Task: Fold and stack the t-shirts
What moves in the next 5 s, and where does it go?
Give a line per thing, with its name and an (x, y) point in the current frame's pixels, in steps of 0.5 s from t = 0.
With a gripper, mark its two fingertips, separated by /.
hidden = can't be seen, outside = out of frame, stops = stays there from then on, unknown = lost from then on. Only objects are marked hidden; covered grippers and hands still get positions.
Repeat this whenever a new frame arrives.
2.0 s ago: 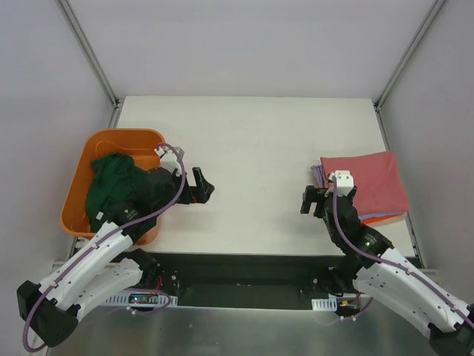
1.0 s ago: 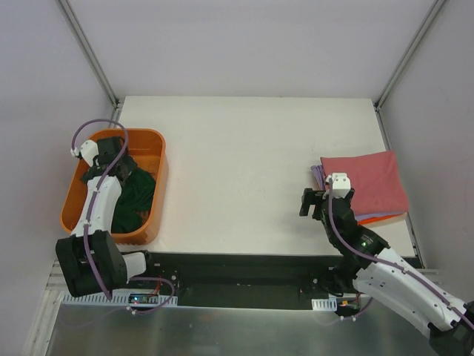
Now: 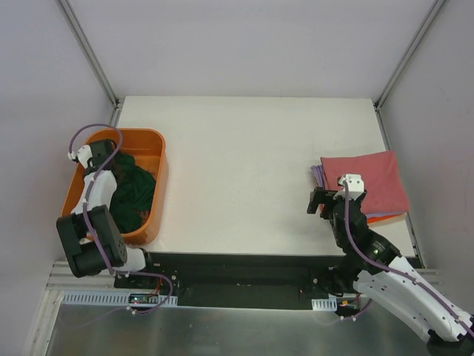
green t-shirt: (118, 190) (135, 158) (203, 120) (266, 135) (259, 175) (248, 179) (246, 179) (244, 179) (241, 169) (230, 167) (241, 152)
robot's left gripper: (112, 184)/(112, 184) (108, 118)/(109, 118) (234, 63)/(234, 63) (278, 78)/(278, 78) (213, 172)/(213, 172) (199, 182)/(199, 182) (200, 182)/(200, 182) (201, 181)/(201, 181) (195, 161)/(195, 161) (171, 143)/(171, 143) (185, 81)/(186, 81)
robot's right gripper: (312, 193)/(339, 194) (311, 193)/(338, 194) (309, 194)/(335, 194) (311, 193)/(337, 194) (297, 202)/(322, 198) (288, 197)/(313, 197) (280, 189)/(299, 193) (283, 187)/(284, 188) (301, 174)/(301, 174) (325, 162)/(325, 162) (344, 99)/(344, 99)

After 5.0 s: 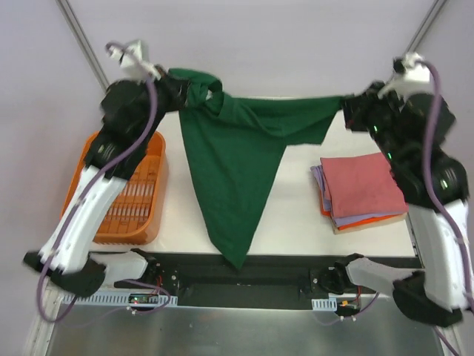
green t-shirt: (241, 152) (255, 85) (258, 160) (258, 162) (258, 163) (258, 164) (257, 167) stops
robot's left gripper: (186, 79)/(186, 79) (192, 59)/(193, 59) (174, 167)/(195, 155) (212, 175)/(234, 170) (239, 185)/(260, 185) (236, 211)/(241, 211) (221, 234)/(227, 235) (220, 179)/(244, 179) (224, 183)/(246, 181) (223, 185)/(245, 183) (221, 193)/(242, 192)
robot's right gripper: (344, 98)/(344, 98) (357, 91)/(357, 91) (310, 207)/(319, 208) (292, 204)/(315, 204) (275, 219)/(299, 216) (301, 233)/(325, 236) (313, 229)/(338, 236) (263, 199)/(285, 195) (251, 218)/(269, 211) (249, 279)/(261, 260) (259, 226)/(279, 216)

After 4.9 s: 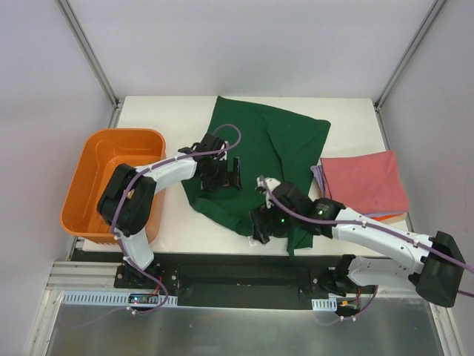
green t-shirt: (258, 169) (258, 170) (258, 174) (258, 180) (258, 182) (258, 182) (258, 182) (259, 182) (261, 178) (260, 174) (260, 173)
robot's left gripper: (221, 191)/(242, 188) (211, 213)/(233, 213) (199, 236)/(221, 236) (212, 215)/(235, 216) (204, 219)/(229, 221) (184, 229)/(210, 228) (211, 206)/(237, 207) (213, 210)/(237, 208) (215, 156)/(236, 152) (215, 146)/(237, 144) (232, 175)/(256, 177)
robot's right gripper: (254, 237)/(273, 224) (257, 223)/(277, 215) (262, 269)/(279, 254) (267, 246)/(288, 234) (276, 238)/(299, 233) (279, 240)/(301, 235) (275, 240)/(297, 234) (275, 225)/(298, 222) (272, 241)/(292, 235) (273, 253)/(292, 240) (281, 237)/(302, 227)

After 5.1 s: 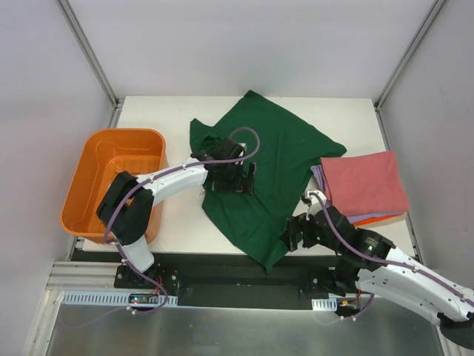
green t-shirt: (260, 173) (260, 174) (241, 153) (236, 150) (233, 155) (232, 167) (233, 172) (232, 174) (231, 180) stops
orange plastic basket: (115, 185) (115, 185) (114, 184) (113, 184) (113, 184) (106, 185) stops
robot's left gripper: (231, 191)/(254, 193) (221, 190)/(242, 186) (201, 152)/(221, 146) (203, 154)/(226, 150) (195, 184)/(216, 177) (175, 183)/(196, 174) (178, 190)/(200, 181) (177, 212)/(199, 203) (181, 228)/(203, 219) (190, 167)/(213, 159) (204, 129)/(225, 124)
robot's right gripper: (280, 237)/(301, 227) (265, 246)/(277, 225) (267, 196)/(288, 189) (268, 168)/(289, 164) (259, 186)/(281, 182) (240, 222)/(263, 216) (266, 204)/(291, 202) (279, 223)/(303, 222) (287, 224)/(311, 223) (271, 175)/(295, 167) (273, 142)/(291, 129)

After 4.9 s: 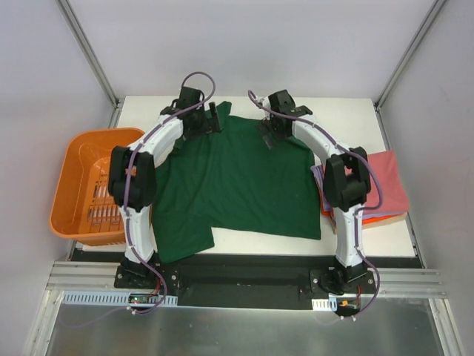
green t-shirt: (231, 180) (231, 180) (231, 180) (232, 180) (232, 180) (232, 180) (232, 180) (232, 181) (233, 181) (231, 175) (229, 170)
robot's left gripper: (200, 136)/(221, 130) (215, 119)/(234, 116) (218, 124)/(233, 121) (219, 122)/(229, 120) (218, 126)/(227, 125) (218, 125)/(218, 125) (194, 99)/(194, 98) (186, 95)/(205, 87) (213, 115)/(232, 105) (211, 122)/(228, 111) (184, 95)/(193, 77)
robot's right gripper: (272, 144)/(290, 132) (281, 138)/(297, 130) (287, 135)/(296, 130) (299, 135)/(306, 132) (299, 137)/(308, 134) (300, 140)/(308, 137) (301, 141)/(309, 138) (300, 143)/(311, 139) (300, 146)/(312, 142) stops

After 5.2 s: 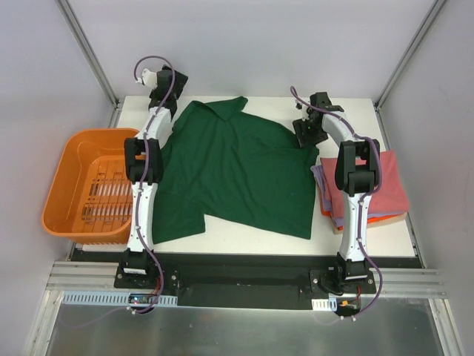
robot's left gripper: (176, 92)/(185, 74) (196, 79)/(214, 67) (203, 130)/(220, 120) (197, 148)/(216, 139) (185, 146)/(204, 136) (183, 130)/(204, 120) (183, 167)/(207, 161) (176, 204)/(199, 196) (165, 228)/(187, 216) (156, 233)/(176, 218) (161, 231)/(176, 218)
robot's right gripper: (301, 148)/(314, 144) (301, 144)/(322, 140) (275, 168)/(297, 161) (273, 186)/(295, 180) (284, 176)/(306, 173) (284, 168)/(306, 163) (297, 185)/(321, 184) (298, 190)/(322, 189) (302, 196)/(326, 196) stops

